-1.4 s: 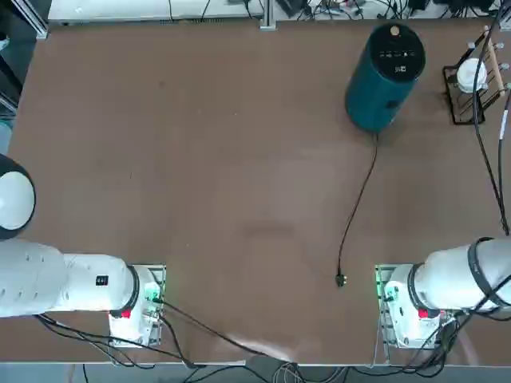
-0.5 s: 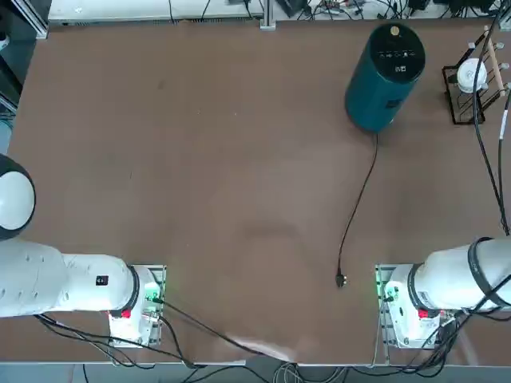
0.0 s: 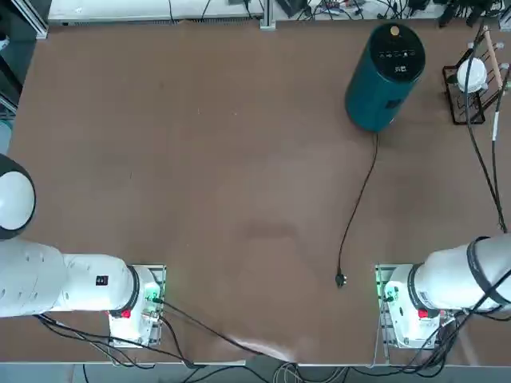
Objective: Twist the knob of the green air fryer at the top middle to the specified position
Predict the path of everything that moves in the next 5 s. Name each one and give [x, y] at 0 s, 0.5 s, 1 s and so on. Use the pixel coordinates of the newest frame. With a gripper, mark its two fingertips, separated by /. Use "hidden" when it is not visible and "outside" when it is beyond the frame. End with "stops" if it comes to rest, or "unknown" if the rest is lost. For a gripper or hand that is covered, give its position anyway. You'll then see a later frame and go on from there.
right gripper: [442, 25]/[469, 25] [424, 25]/[448, 27] [407, 25]/[427, 29] [393, 25]/[411, 31] [388, 25]/[410, 30] [387, 26]/[408, 30] [387, 27]/[407, 31] [387, 27]/[405, 31] stops

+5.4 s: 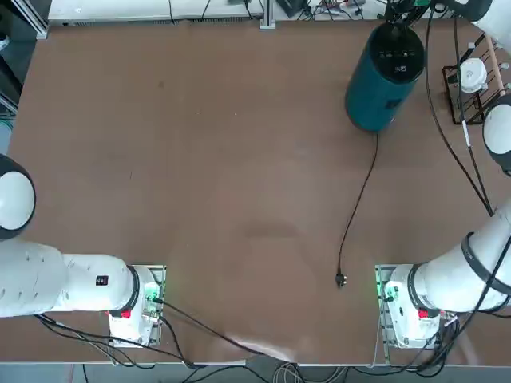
right gripper: [388, 30]/[402, 33] [390, 29]/[399, 32] [393, 28]/[397, 33] [395, 27]/[396, 34] [397, 26]/[395, 33] [398, 26]/[395, 33] [401, 24]/[394, 43] [401, 24]/[394, 44] [406, 16]/[397, 32] [426, 13]/[406, 22] [436, 12]/[410, 17]

